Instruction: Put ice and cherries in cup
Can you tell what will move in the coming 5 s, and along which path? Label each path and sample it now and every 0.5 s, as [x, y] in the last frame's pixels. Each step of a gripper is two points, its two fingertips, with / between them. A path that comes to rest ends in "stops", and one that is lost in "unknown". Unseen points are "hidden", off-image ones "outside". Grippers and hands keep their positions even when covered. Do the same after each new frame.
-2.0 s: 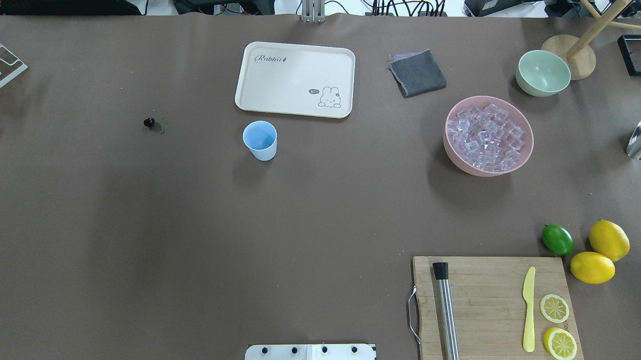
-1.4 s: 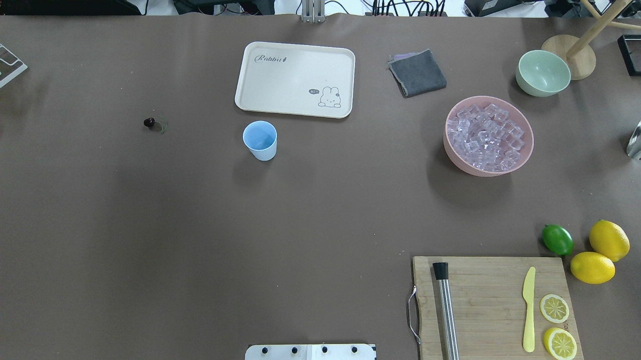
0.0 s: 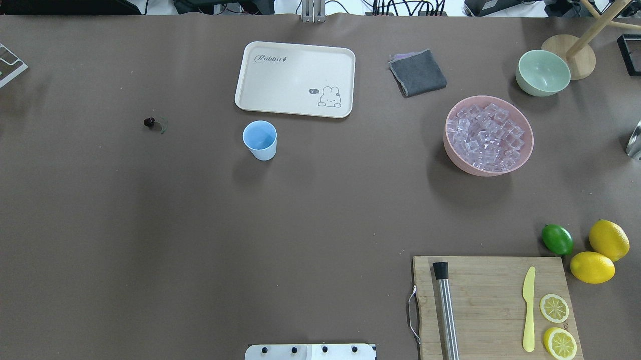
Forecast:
clear ice cube: [464, 147] [464, 147] [464, 147] [464, 147] [464, 147] [464, 147] [464, 147] [464, 147] [466, 145] [475, 133] [462, 95]
robot's right gripper: outside outside [557, 73]/[594, 74] [483, 112]/[518, 113] [462, 133]/[492, 131] [459, 135]/[489, 133] [459, 139]/[487, 137] [457, 145]/[485, 144] [461, 147]/[475, 146] [472, 132]/[484, 132] [463, 87]/[476, 87]

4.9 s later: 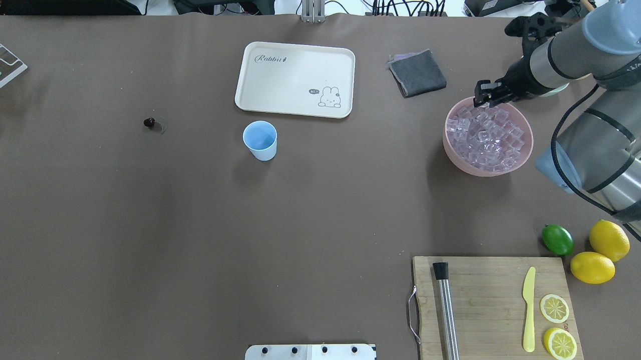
clear ice cube: [481, 105] [417, 69] [341, 76] [286, 104] [272, 119] [257, 134] [252, 135] [249, 134] [255, 139] [260, 145] [260, 145]
robot's right gripper: [474, 103]/[486, 103] [421, 52]/[434, 51] [332, 69]/[346, 67] [286, 104]/[300, 100] [271, 124]/[284, 120] [263, 128]/[276, 124] [254, 125]/[267, 121] [254, 125]/[267, 121] [252, 124]/[270, 119] [254, 116]/[290, 105] [339, 105]/[374, 96]

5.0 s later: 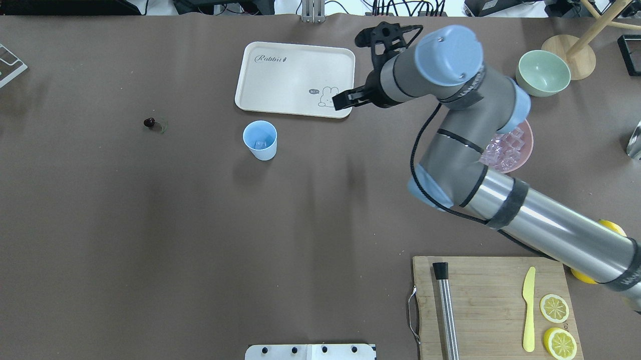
clear ice cube: hidden [470, 156] [470, 156] [470, 156] [470, 156] [470, 156] [469, 157] [471, 154] [478, 113] [431, 65] [342, 71]
robot's right gripper: [339, 105]/[374, 96] [426, 95]/[464, 90] [473, 109]/[514, 106] [468, 130]/[507, 127] [464, 141]/[498, 138] [461, 147]/[491, 144] [464, 153]/[485, 151] [471, 151]/[480, 150] [480, 108]/[490, 108] [426, 52]/[436, 51] [339, 45]/[349, 44]

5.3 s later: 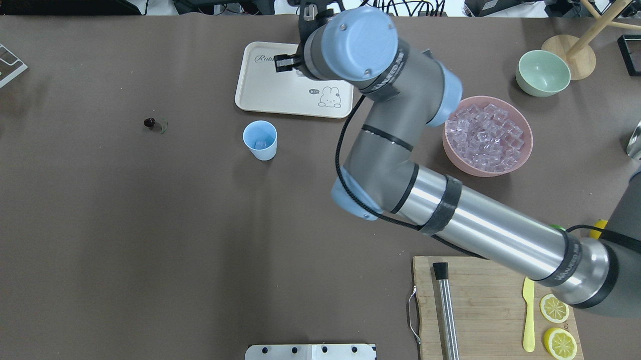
clear ice cube: [291, 74] [253, 113] [249, 134] [256, 142] [260, 144] stops
robot's right gripper: [296, 63]/[306, 61] [250, 99]/[260, 96] [248, 119]/[258, 117] [252, 125]/[263, 122] [242, 114]/[277, 106] [304, 97]/[342, 89] [397, 88]/[439, 84] [460, 113]/[501, 110] [475, 140]/[508, 137] [476, 158]/[498, 156] [473, 164]/[494, 161]

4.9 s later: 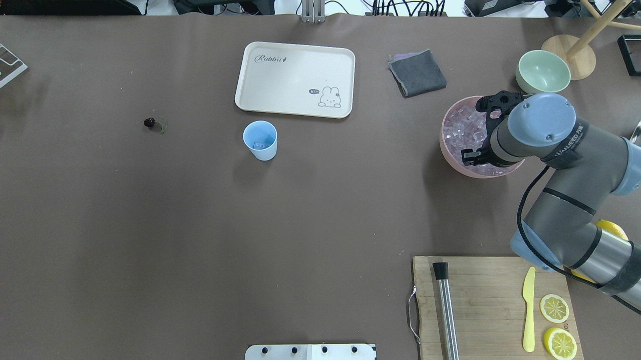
clear ice cube: [477, 164] [472, 163] [484, 138] [473, 92] [415, 56] [325, 59] [267, 84] [251, 108] [246, 134] [260, 139] [261, 140]
robot's left gripper: outside outside outside outside outside outside outside outside outside outside outside/[15, 20]
robot's right gripper: [472, 163]/[494, 161] [475, 162]/[486, 161] [484, 139]/[495, 137] [481, 91]/[492, 90] [416, 48]/[427, 47] [329, 53]/[340, 50] [273, 71]/[283, 68] [257, 96]/[267, 93] [251, 121]/[261, 118] [250, 122]/[270, 115] [271, 92]/[309, 81]

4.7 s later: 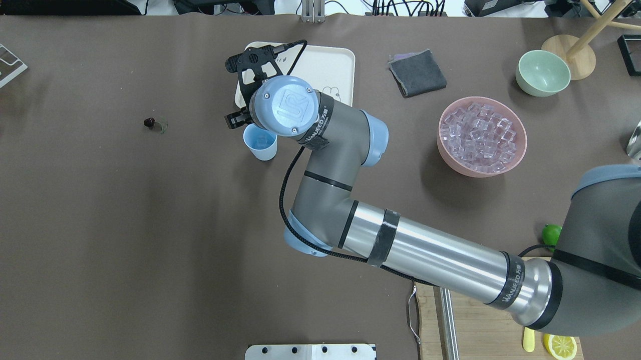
dark cherry with stem: [150, 123] [150, 123] [150, 123] [150, 123] [150, 123] [150, 123] [150, 123] [151, 123] [151, 122] [154, 106] [160, 81]
robot's left gripper: outside outside/[29, 17] [55, 29]/[92, 33] [94, 70]/[128, 77] [116, 103]/[148, 111] [130, 114]/[156, 123] [137, 115]/[161, 123] [142, 118]/[159, 123] [144, 120]/[155, 123] [151, 106]/[155, 108] [165, 71]/[170, 73]
robot's right gripper: [243, 116]/[276, 104] [327, 63]/[364, 55] [464, 22]/[501, 18] [562, 29]/[597, 22] [591, 42]/[626, 33] [594, 45]/[630, 36] stops

